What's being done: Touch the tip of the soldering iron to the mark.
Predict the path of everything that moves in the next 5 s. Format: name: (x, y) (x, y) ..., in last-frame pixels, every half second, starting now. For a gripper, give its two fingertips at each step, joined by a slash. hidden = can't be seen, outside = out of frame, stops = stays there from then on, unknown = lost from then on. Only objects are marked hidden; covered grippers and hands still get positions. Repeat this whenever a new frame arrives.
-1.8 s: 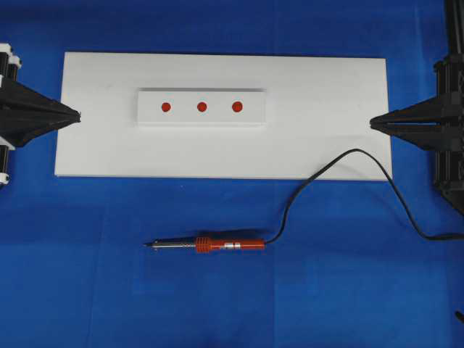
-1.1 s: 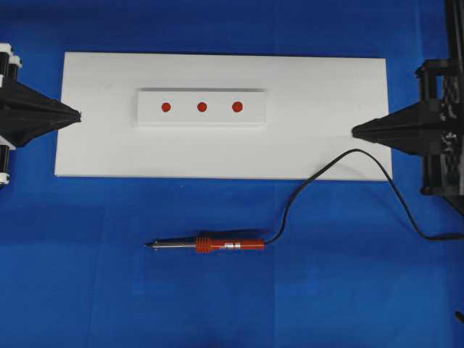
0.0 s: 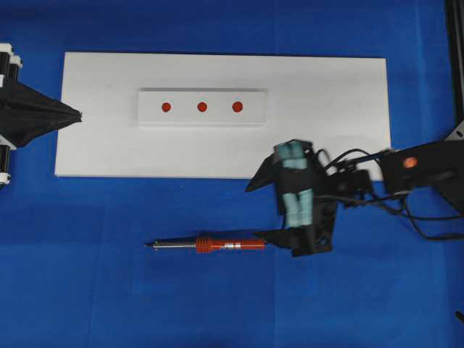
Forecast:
red-handled soldering iron: (207, 245) (207, 245) (207, 246) (208, 248) (215, 244) (229, 233) (231, 195) (237, 108) (243, 66) (244, 68) (254, 78)
robot's right gripper: (257, 240)/(253, 190) (231, 266)/(230, 219) (220, 271)/(221, 231) (221, 255)/(221, 249) (228, 248)/(228, 241) (243, 240)/(243, 233) (244, 207)/(244, 200) (252, 112)/(253, 106) (258, 72)/(259, 65) (257, 75)/(258, 68) (271, 88)/(272, 81)

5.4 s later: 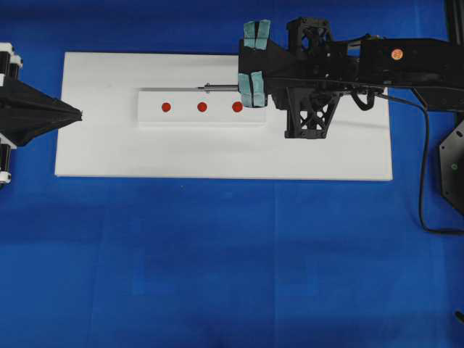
red-handled soldering iron: (260, 88) (254, 91) (228, 101) (222, 104) (220, 106) (219, 107) (222, 101) (226, 95) (237, 87) (247, 79) (280, 85)
robot's right gripper: (276, 93)/(277, 87) (268, 96)/(269, 90) (241, 106)/(242, 99) (236, 112)/(236, 106) (235, 112)/(236, 106) (236, 112)/(236, 106) (236, 112)/(237, 106) (242, 93)/(243, 86) (250, 81)/(251, 74) (261, 83)/(262, 76) (300, 89)/(301, 82)

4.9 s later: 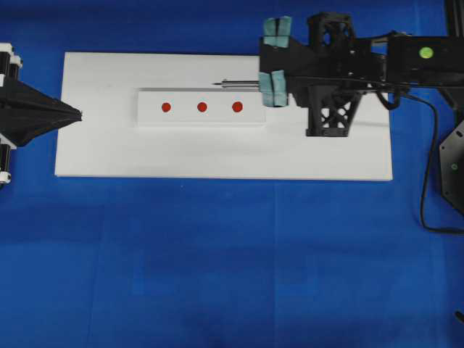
red-handled soldering iron: (280, 85) (283, 85) (274, 94) (261, 105) (257, 106) (258, 104) (258, 104) (258, 106) (258, 106) (262, 98) (270, 78)
robot's right gripper: (297, 89)/(298, 82) (300, 89)/(301, 82) (288, 98)/(288, 91) (273, 112)/(274, 106) (273, 108)/(274, 102) (274, 107)/(274, 101) (274, 108)/(275, 102) (274, 109)/(275, 103) (274, 109)/(275, 103) (277, 100)/(278, 94) (284, 83)/(285, 77)

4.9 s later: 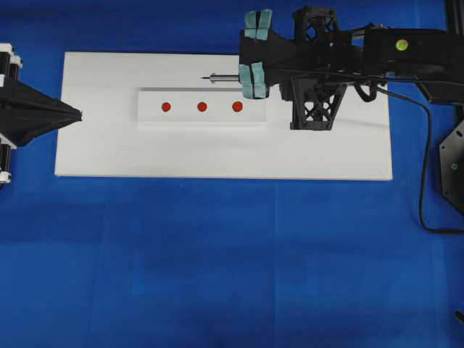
red-handled soldering iron: (269, 78) (275, 79) (289, 87) (303, 95) (306, 101) (301, 104) (296, 107) (295, 107) (295, 107) (295, 107) (297, 101)
robot's right gripper: (284, 83)/(285, 77) (291, 84)/(292, 78) (324, 90)/(325, 83) (328, 98)/(329, 91) (314, 112)/(315, 106) (313, 112)/(313, 106) (313, 112)/(314, 106) (313, 111)/(314, 104) stops

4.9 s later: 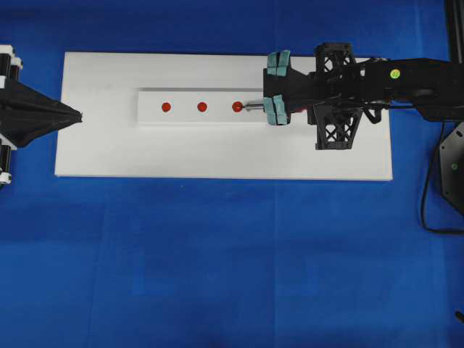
red-handled soldering iron: (295, 107) (306, 81) (323, 69) (325, 75) (321, 140) (321, 213) (314, 229) (255, 228) (219, 222) (210, 223) (207, 238)
robot's right gripper: (313, 111)/(314, 104) (324, 86)/(326, 79) (344, 72)/(345, 65) (343, 77)/(344, 70) (336, 148)/(338, 141) (342, 222)/(343, 215) (335, 232)/(336, 225) (273, 232)/(274, 225) (227, 223)/(228, 216) (228, 225)/(229, 218) (224, 241)/(224, 235)

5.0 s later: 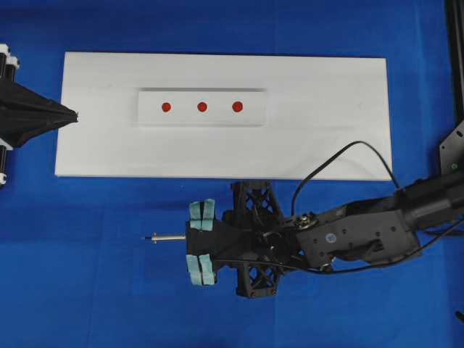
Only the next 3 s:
red-handled soldering iron: (207, 238) (206, 248) stops
robot's right gripper: (224, 241)/(224, 235) (221, 252)/(222, 246) (220, 254)/(220, 248) (220, 254)/(221, 248) (219, 272)/(224, 224) (224, 269)/(229, 218) (243, 266)/(249, 209)

